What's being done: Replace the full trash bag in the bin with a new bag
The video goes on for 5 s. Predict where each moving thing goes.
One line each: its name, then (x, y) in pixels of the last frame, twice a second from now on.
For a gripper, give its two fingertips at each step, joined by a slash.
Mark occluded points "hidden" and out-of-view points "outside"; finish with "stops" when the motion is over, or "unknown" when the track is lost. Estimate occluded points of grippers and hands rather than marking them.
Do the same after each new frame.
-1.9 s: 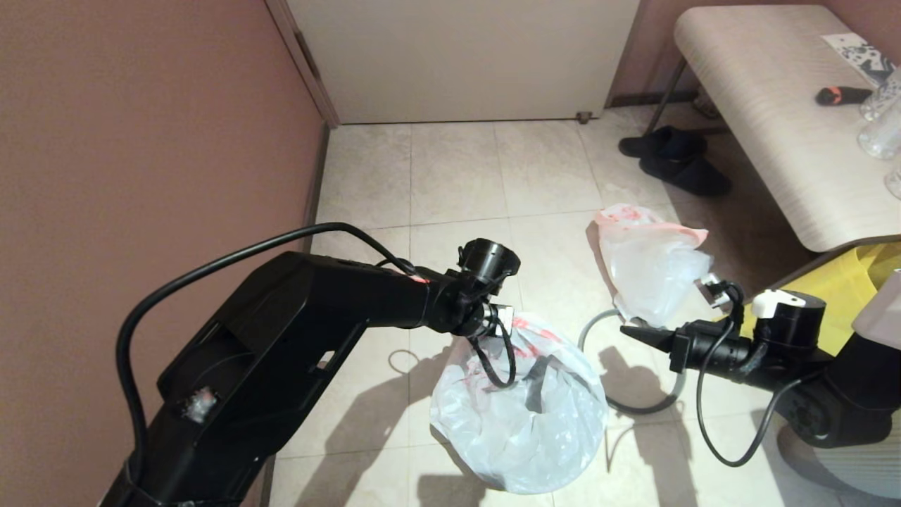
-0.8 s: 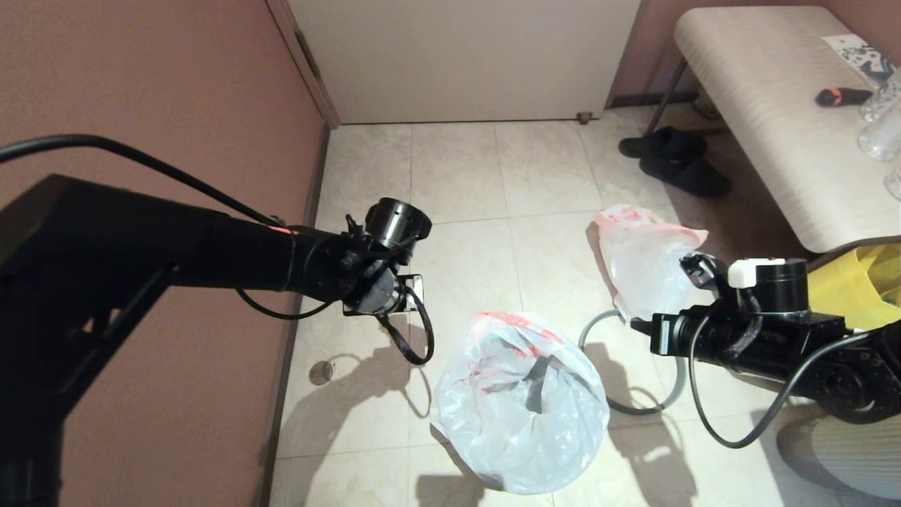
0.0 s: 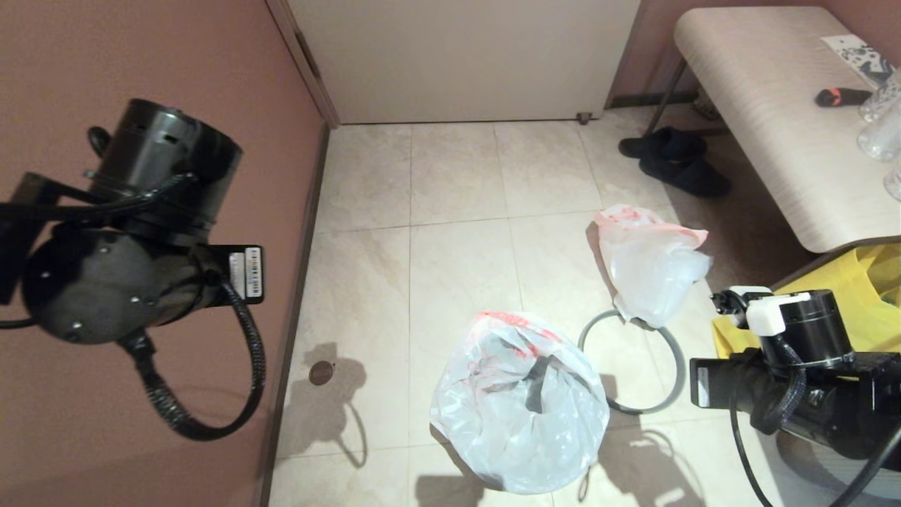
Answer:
robot's left gripper: (215, 270)/(217, 270) (52, 297)/(54, 297) outside outside outside (23, 497)/(25, 497) outside outside stops
robot's right gripper: (703, 365)/(704, 365) (737, 392)/(738, 392) (743, 396)/(745, 396) (747, 395)/(749, 395) (750, 392)/(752, 392) (748, 391)/(750, 391) (738, 395)/(739, 395) (746, 397)/(748, 397) (758, 395)/(759, 396) (765, 400)/(767, 401) (780, 409)/(782, 408)

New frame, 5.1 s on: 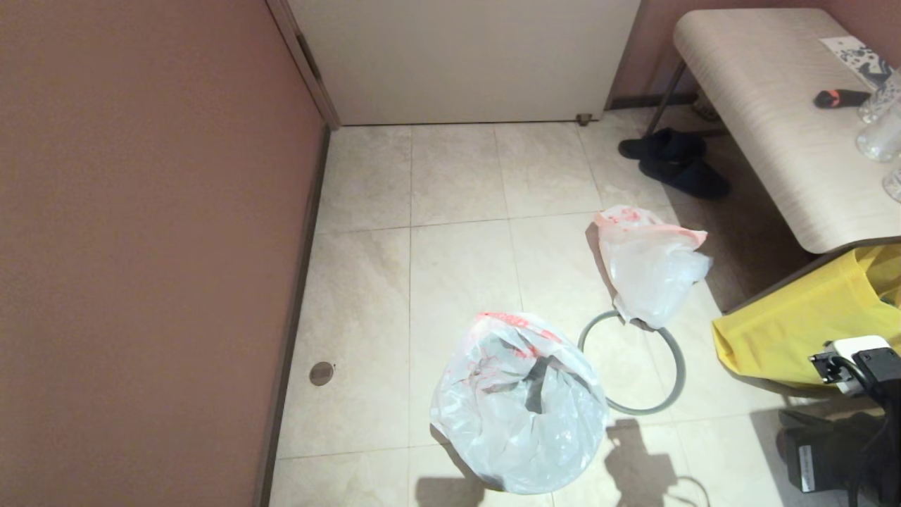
robot's right gripper: (783, 410)/(785, 410) (786, 405)/(788, 405) (751, 395)/(753, 395) (696, 354)/(697, 354) (677, 334)/(678, 334) (703, 359)/(704, 359) (700, 378)/(701, 378) (692, 383)/(692, 383) (684, 379)/(687, 379) (670, 367)/(695, 365) (665, 375)/(699, 371)

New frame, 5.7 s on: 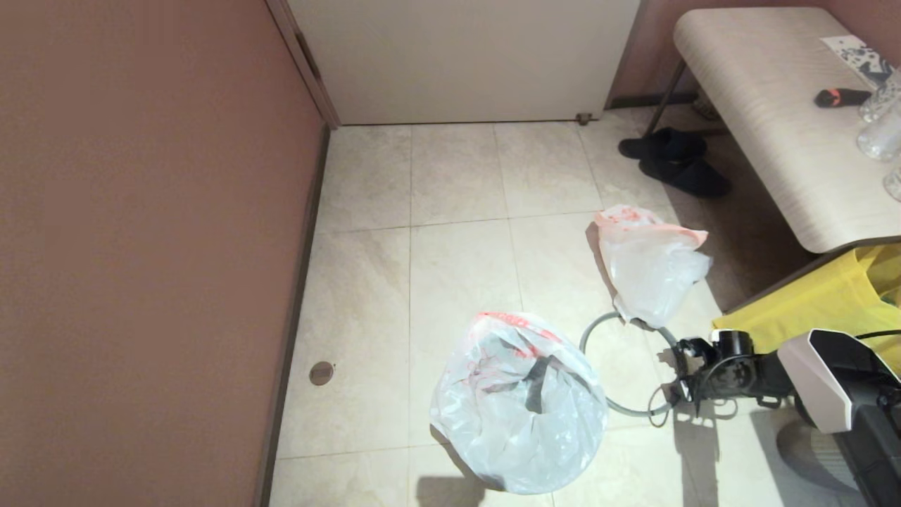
gray bin rim ring: (633, 363) (640, 384) (648, 391) (667, 313) (689, 273) (681, 326) (641, 376) (581, 405) (541, 426) (520, 417) (515, 397)
robot's left gripper: outside outside outside outside outside outside outside outside (207, 369)/(208, 370) (249, 366)/(250, 366) (256, 369)/(256, 370)
robot's right gripper: (677, 388)/(695, 385) (689, 397)/(694, 397) (704, 381)/(708, 380) (740, 315)/(745, 315) (785, 274)/(793, 275) (789, 311)/(797, 312) (742, 352)/(750, 352) (665, 378)/(671, 377) (621, 393)/(628, 391) (592, 394)/(598, 392) (586, 375)/(591, 374)

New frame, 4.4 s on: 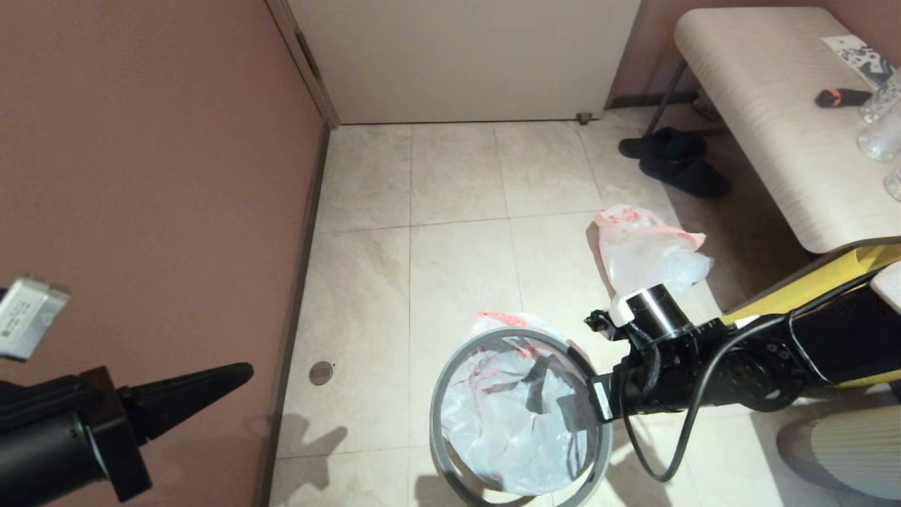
gray bin rim ring: (521, 421) (516, 399) (514, 398) (511, 402) (510, 405) (511, 406) (511, 408) (511, 412) (511, 415) (515, 409) (520, 400)
robot's left gripper: (246, 365)/(247, 366) (255, 369)/(256, 370) (271, 366)/(272, 366) (315, 341)/(315, 341) (385, 338)/(386, 338) (424, 368)/(424, 368) stops
robot's right gripper: (597, 394)/(603, 393) (585, 376)/(591, 375) (587, 381)/(592, 380) (583, 378)/(588, 377) (579, 381)/(584, 380) (579, 382)/(584, 381) (583, 382)/(588, 380) (580, 386)/(585, 384) (576, 389)/(581, 388) (585, 370)/(591, 368) (596, 358)/(602, 357)

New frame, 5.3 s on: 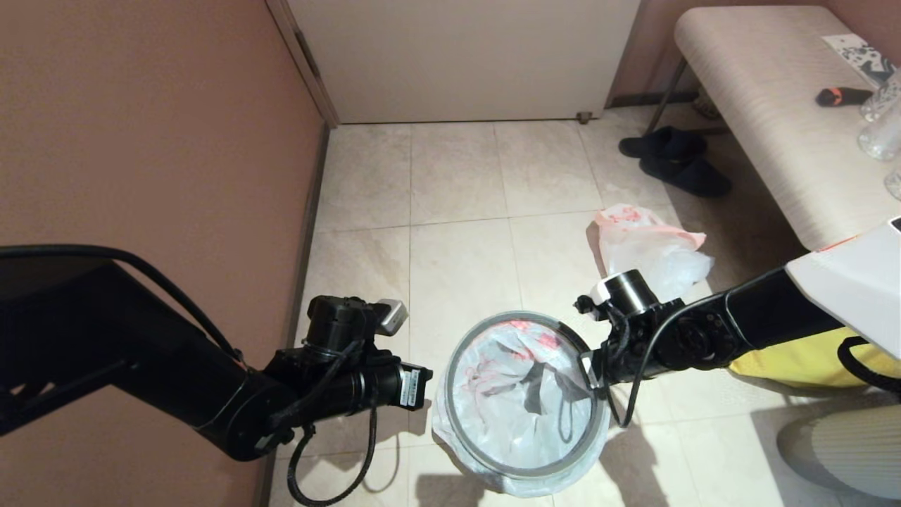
gray bin rim ring: (524, 394) (523, 406) stops
robot's left gripper: (426, 371)/(427, 372) (427, 371)/(428, 371) (429, 370)/(430, 370) (438, 377)/(439, 377) (442, 388)/(443, 388) (445, 397)/(446, 397) (447, 397)/(448, 398) (442, 393)/(443, 393) (439, 365)/(440, 366) (444, 369)/(445, 370) (443, 379)/(444, 379)
robot's right gripper: (595, 368)/(600, 367) (591, 381)/(596, 379) (589, 384)/(594, 382) (588, 384)/(593, 382) (587, 384)/(592, 382) (587, 385)/(592, 383) (579, 385)/(595, 381) (574, 381)/(615, 369) (585, 374)/(639, 358) (590, 378)/(649, 361) (586, 386)/(646, 368)

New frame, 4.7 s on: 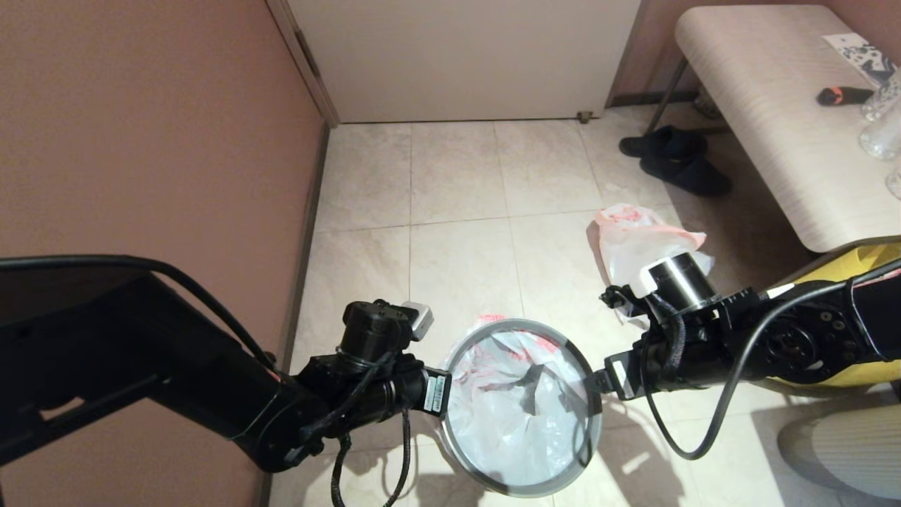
robot's left gripper: (441, 372)/(442, 373) (443, 381)/(443, 381) (439, 386)/(440, 386) (440, 386)/(441, 386) (440, 387)/(441, 387) (439, 384)/(440, 385) (441, 386)/(442, 386) (427, 379)/(456, 389) (413, 373)/(458, 389) (401, 373)/(453, 390) (411, 361)/(425, 367)
robot's right gripper: (589, 380)/(649, 362) (582, 385)/(641, 368) (580, 388)/(639, 370) (591, 382)/(634, 369) (601, 381)/(603, 381) (601, 393)/(602, 392) (600, 396)/(601, 396) (600, 396)/(601, 395) (599, 392)/(601, 391) (610, 388)/(611, 387) (630, 385)/(631, 384)

